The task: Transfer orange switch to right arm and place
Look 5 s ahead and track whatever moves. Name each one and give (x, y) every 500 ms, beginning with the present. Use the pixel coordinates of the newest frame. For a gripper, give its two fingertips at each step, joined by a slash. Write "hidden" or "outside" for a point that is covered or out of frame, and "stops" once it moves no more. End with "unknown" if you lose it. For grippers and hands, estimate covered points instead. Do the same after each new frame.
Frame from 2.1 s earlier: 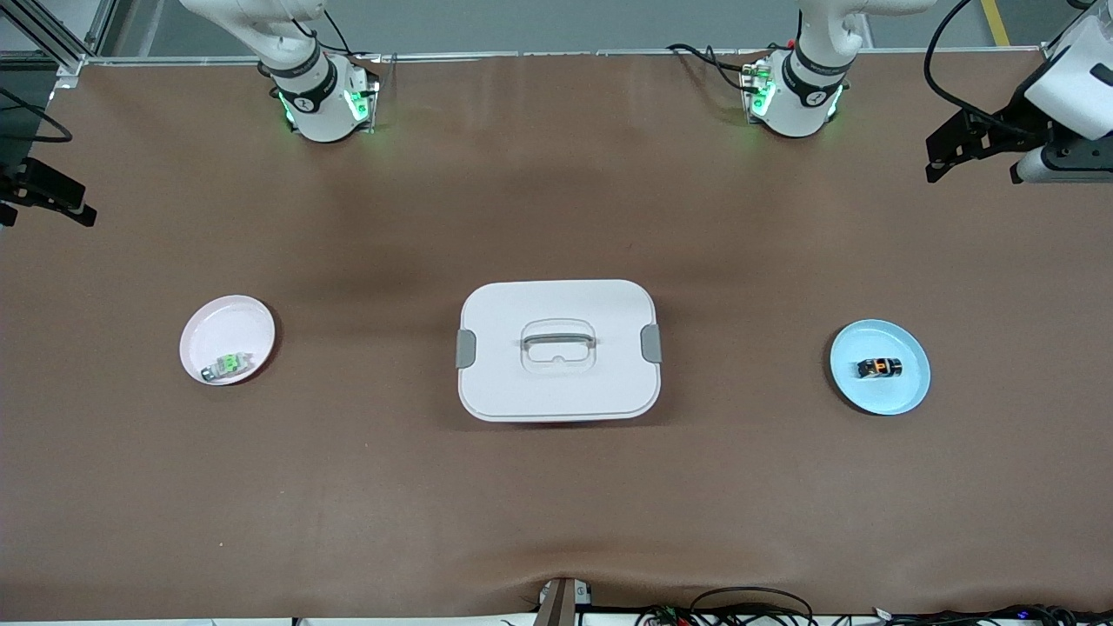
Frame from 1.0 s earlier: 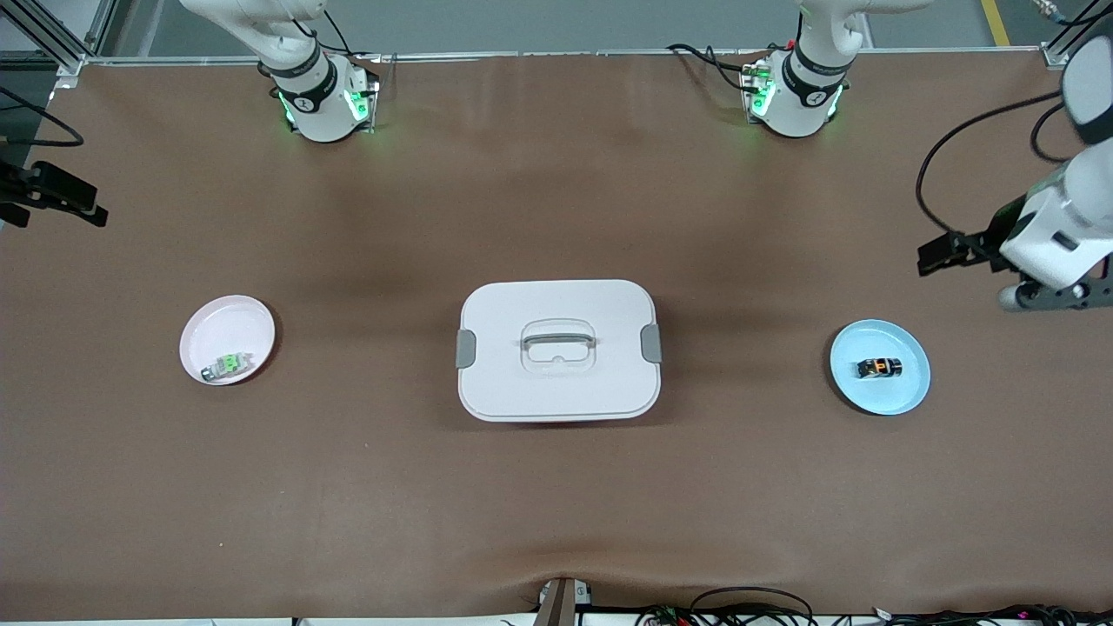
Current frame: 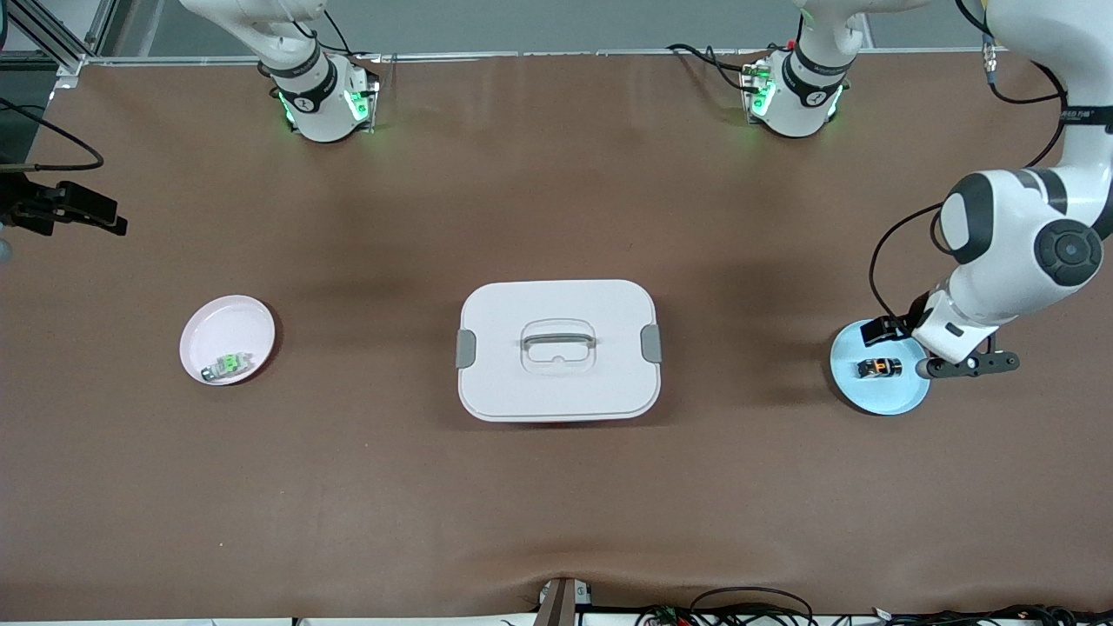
orange and black switch: (880, 367) (880, 367) (880, 367) (880, 367) (880, 367) (880, 367) (880, 367) (880, 367) (878, 356) (869, 326) (858, 322)
robot's left gripper: (868, 341)/(919, 336) (857, 351)/(904, 348) (855, 357)/(901, 354) (856, 363)/(902, 359) (864, 363)/(911, 362) (861, 369)/(907, 368) (862, 373)/(902, 371) (862, 373)/(897, 372) (866, 363)/(902, 360) (855, 330)/(890, 325) (849, 327)/(883, 317)
robot's right gripper: (54, 228)/(122, 228) (59, 230)/(128, 228) (72, 227)/(141, 224) (87, 222)/(155, 219) (89, 218)/(157, 215) (96, 218)/(165, 214) (99, 218)/(168, 213) (106, 218)/(175, 212) (128, 218)/(197, 209) (183, 198)/(242, 192) (251, 179)/(301, 175)

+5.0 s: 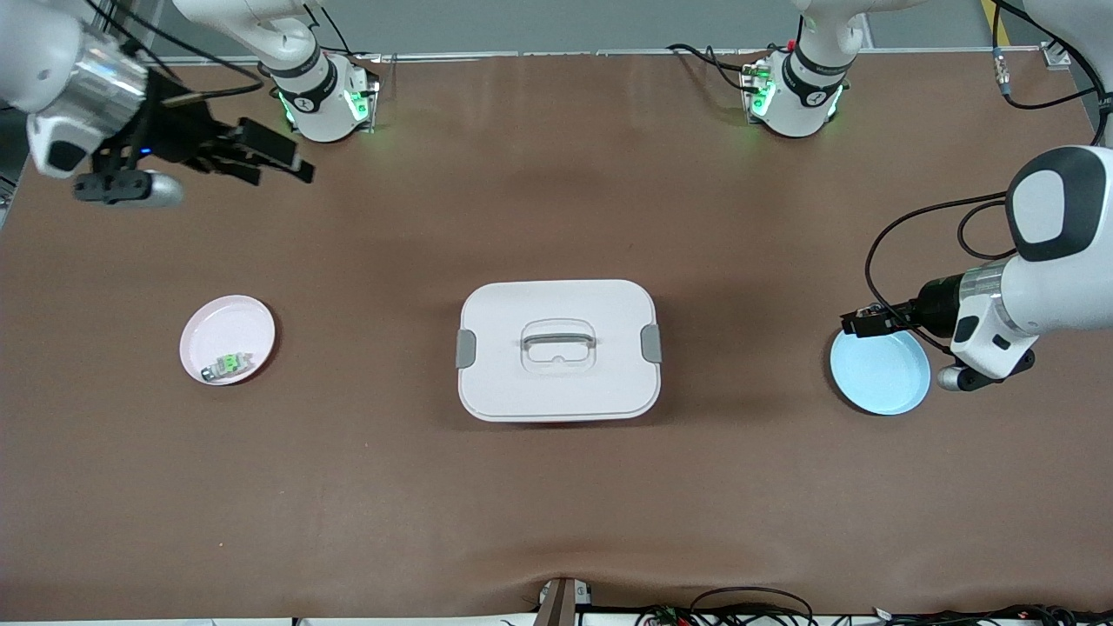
orange and black switch: (857, 322) (802, 304) (746, 287) (690, 270) (633, 255) (586, 245) (564, 242) (558, 235) stops
robot's left gripper: (847, 327)/(880, 316) (800, 318)/(833, 300) (742, 301)/(775, 280) (673, 280)/(703, 255) (609, 259)/(637, 228) (572, 257)/(599, 224) (551, 253)/(578, 221) (545, 248)/(572, 215) (543, 246)/(570, 214) (541, 245)/(568, 213) (550, 259)/(585, 216)
robot's right gripper: (261, 178)/(310, 175) (352, 167)/(400, 167) (418, 179)/(462, 179) (463, 182)/(507, 180) (507, 194)/(550, 194) (520, 195)/(563, 198) (535, 208)/(578, 212) (541, 226)/(584, 234) (547, 236)/(577, 243) stops

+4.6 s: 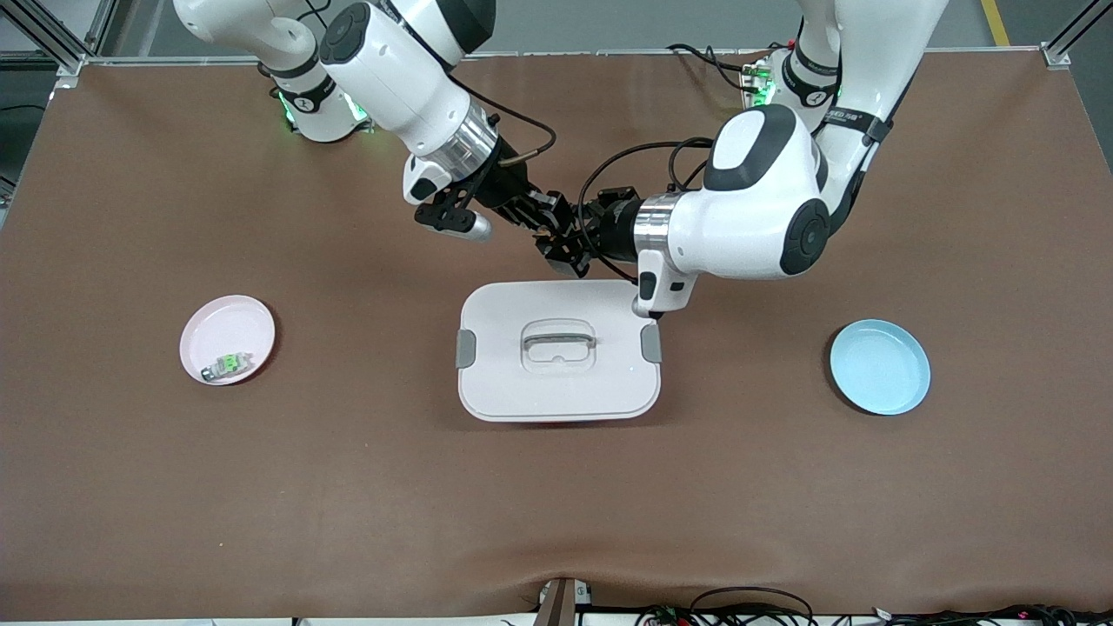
orange and black switch: (556, 226) (560, 228) (502, 210) (364, 196) (217, 205) (122, 254) (154, 302) (177, 324) (194, 330) (207, 329) (216, 327)
robot's left gripper: (541, 245)/(568, 212) (558, 263)/(593, 221) (656, 316)/(690, 275) (788, 341)/(837, 308) (850, 340)/(907, 317) (879, 329)/(941, 311) (887, 319)/(950, 301) (903, 310)/(970, 292) (933, 285)/(1007, 274) (934, 244)/(1010, 240) (927, 218)/(1004, 215)
robot's right gripper: (555, 239)/(573, 242) (553, 240)/(572, 244) (498, 223)/(519, 224) (370, 210)/(394, 203) (186, 219)/(210, 203) (111, 276)/(131, 258) (154, 319)/(167, 300) (175, 339)/(184, 319) (192, 346)/(200, 327) (209, 339)/(217, 321) (221, 333)/(228, 315)

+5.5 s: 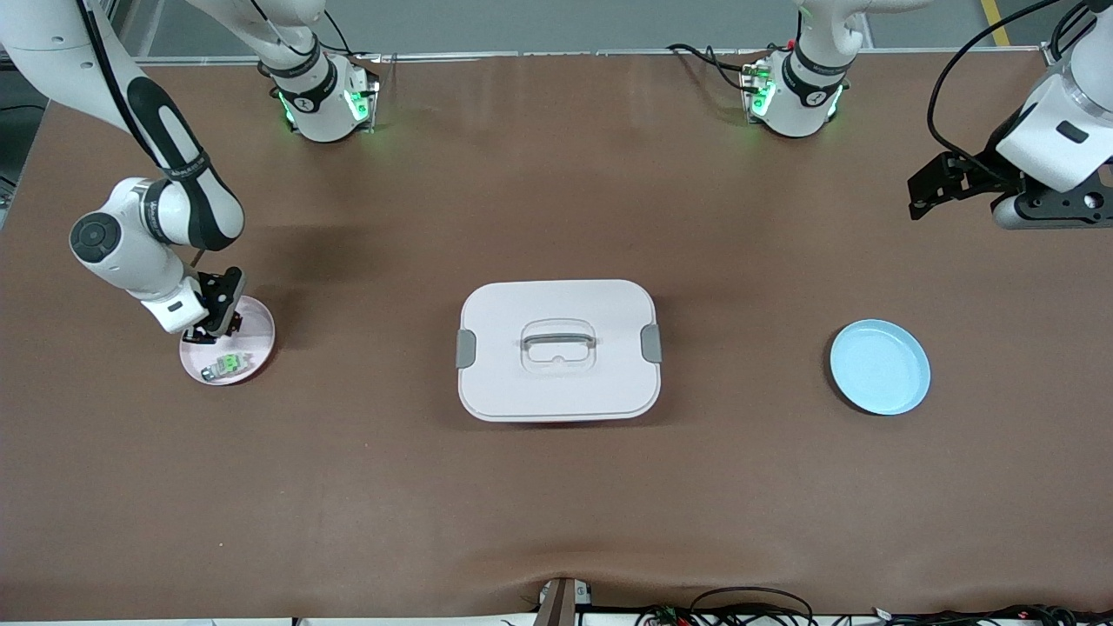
robot's right gripper: (224, 334)/(231, 316) (215, 343)/(229, 309) (179, 344)/(199, 300) (163, 299)/(193, 253) (170, 240)/(219, 206) (131, 212)/(192, 188) (59, 222)/(129, 202) (4, 245)/(84, 229) (19, 243)/(94, 251) (63, 255)/(129, 261) (58, 235)/(126, 240)

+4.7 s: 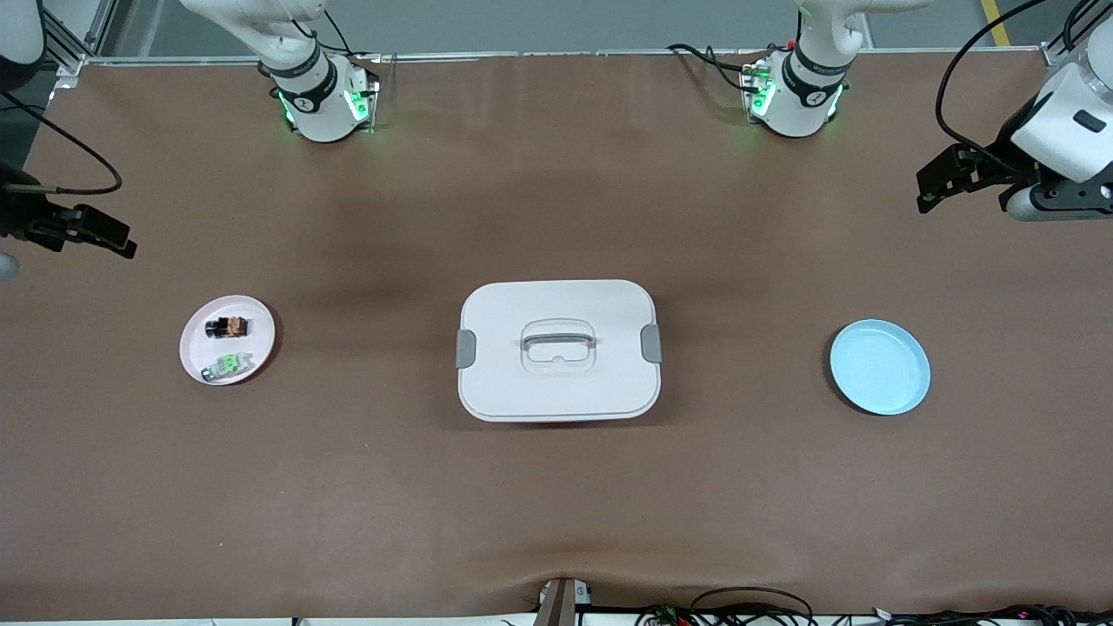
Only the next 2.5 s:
robot's right gripper: (64, 246)/(130, 252) (54, 232)/(122, 238) stops

